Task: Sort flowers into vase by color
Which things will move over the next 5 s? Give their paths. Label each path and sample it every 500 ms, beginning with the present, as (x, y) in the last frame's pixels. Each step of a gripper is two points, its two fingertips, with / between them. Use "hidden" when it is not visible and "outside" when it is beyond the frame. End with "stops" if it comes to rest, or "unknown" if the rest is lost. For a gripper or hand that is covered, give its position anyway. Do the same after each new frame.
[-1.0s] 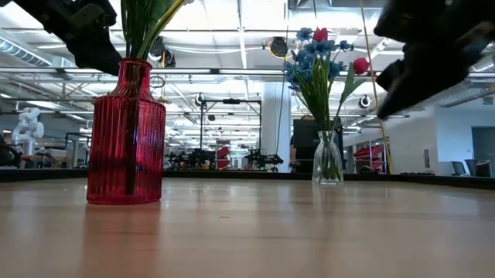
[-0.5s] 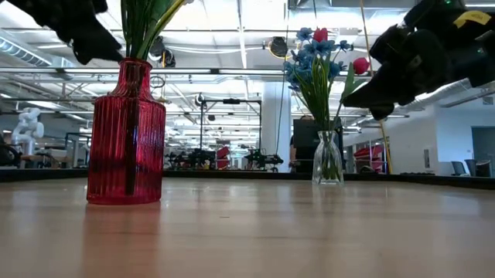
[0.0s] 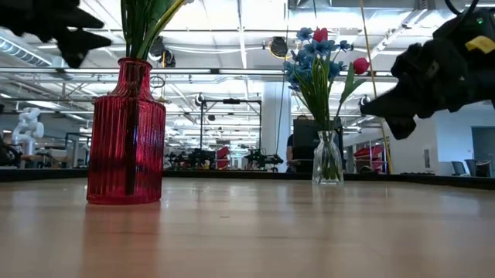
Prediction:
robot's left gripper: (110, 44)/(103, 28) (130, 60)/(118, 47) (123, 58)/(108, 47) (121, 65)/(105, 55) stops
robot's right gripper: (360, 113)/(360, 113) (358, 110)/(358, 110) (360, 118)/(360, 118) (359, 121)/(359, 121) (365, 128)/(365, 128) (381, 110)/(381, 110) (390, 89)/(390, 89) stops

